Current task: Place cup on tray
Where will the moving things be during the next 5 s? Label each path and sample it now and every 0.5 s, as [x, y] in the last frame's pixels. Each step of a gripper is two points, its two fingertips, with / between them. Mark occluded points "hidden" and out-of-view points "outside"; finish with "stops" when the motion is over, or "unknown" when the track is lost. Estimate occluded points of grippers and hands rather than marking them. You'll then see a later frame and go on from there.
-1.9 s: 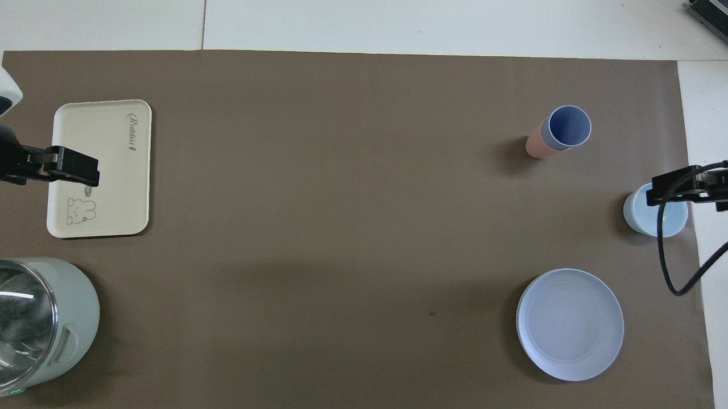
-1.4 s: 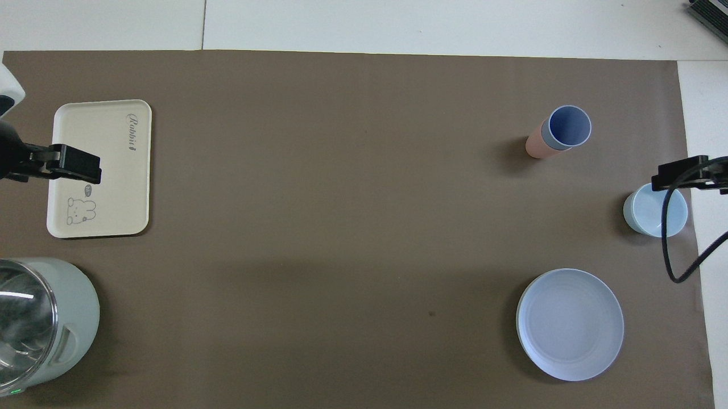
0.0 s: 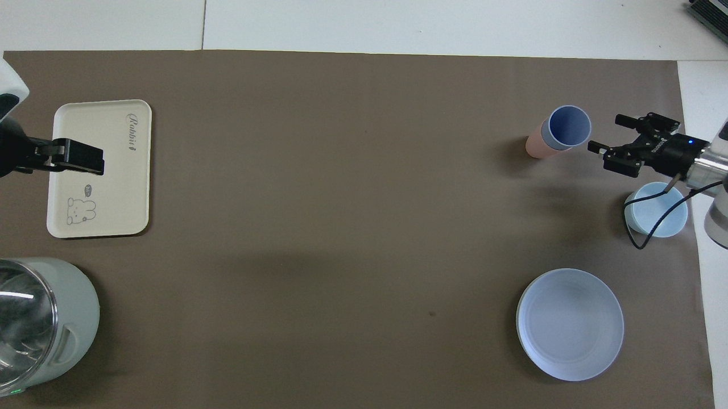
blue cup: [561, 131] [561, 131] [560, 131] [561, 130] [564, 124] [549, 107] [501, 112] [438, 142] [402, 170] [393, 172] [395, 168]
pink cup: [548, 139] [548, 139] [548, 139] [548, 138] [551, 133] [541, 119] [503, 123] [453, 152] [421, 180] [414, 182] [415, 179]
robot's left gripper: [96, 167]/[29, 166] [98, 167]/[31, 166] [101, 169]/[34, 168] [100, 169]/[33, 168] [100, 167]/[34, 166] [109, 165]/[44, 167] [176, 149]/[128, 162] [265, 122]/[229, 147] [339, 118]/[311, 142] [374, 149]/[347, 167] [381, 175]/[355, 188]
robot's right gripper: [615, 118]/[589, 143] [591, 131]/[567, 157] [569, 127]/[544, 151] [564, 122]/[537, 147] [564, 114]/[539, 136] [562, 100]/[536, 125] [506, 104]/[482, 136] [457, 138]/[435, 175] [427, 163]/[406, 202] [421, 163]/[401, 203] [421, 159]/[401, 200]

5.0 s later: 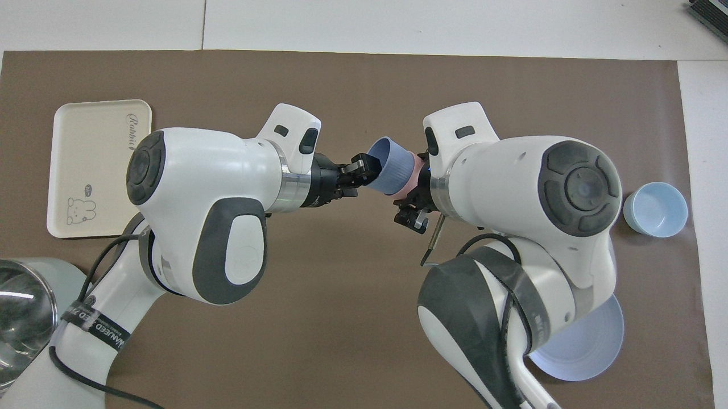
blue cup: [395, 168] [393, 165] [361, 143] [255, 116] [134, 124] [50, 146] [56, 156] [68, 163] [69, 179] [57, 187] [53, 173]
pink cup: [415, 180] [415, 178] [420, 170] [465, 142] [521, 108] [535, 106] [537, 125] [533, 135] stops
robot's left gripper: [381, 175]/[355, 188] [376, 175]/[371, 177] [361, 153]/[357, 156] [220, 122]/[216, 124] [93, 127]/[89, 128] [14, 148]/[10, 148] [39, 161]/[35, 161] [47, 161]/[41, 162] [58, 152]/[16, 161] [75, 144]/[23, 149] [122, 152]/[64, 152]
robot's right gripper: [421, 159]/[401, 200] [420, 158]/[400, 199] [427, 151]/[405, 192] [467, 126]/[442, 165] [545, 86]/[520, 117] [540, 87]/[516, 114] [546, 112]/[525, 138] [539, 121]/[518, 146] [544, 117]/[519, 148] [577, 95]/[549, 131] [620, 113]/[592, 150]

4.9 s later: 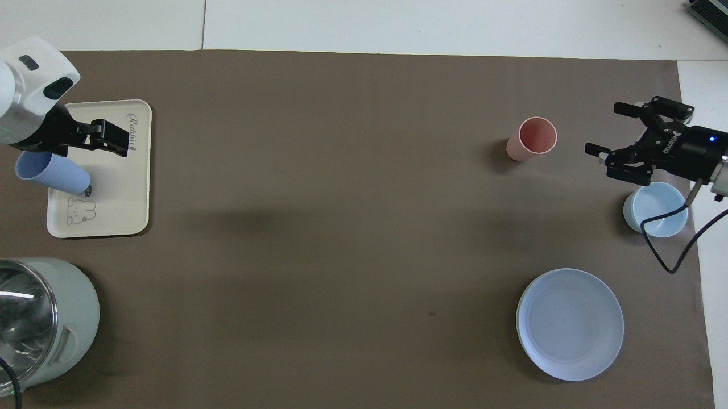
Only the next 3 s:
robot's left gripper: [121, 150]/[64, 151] [107, 159]/[43, 158] [104, 178]/[36, 176] [109, 179]/[42, 178] [110, 173]/[45, 172] [108, 170]/[44, 171] [98, 171]/[32, 172]
robot's right gripper: [614, 108]/[586, 145] [656, 136]/[617, 163] [704, 170]/[653, 173] outside/[712, 204] outside/[700, 205] [726, 200]/[658, 198] [727, 200]/[660, 197]

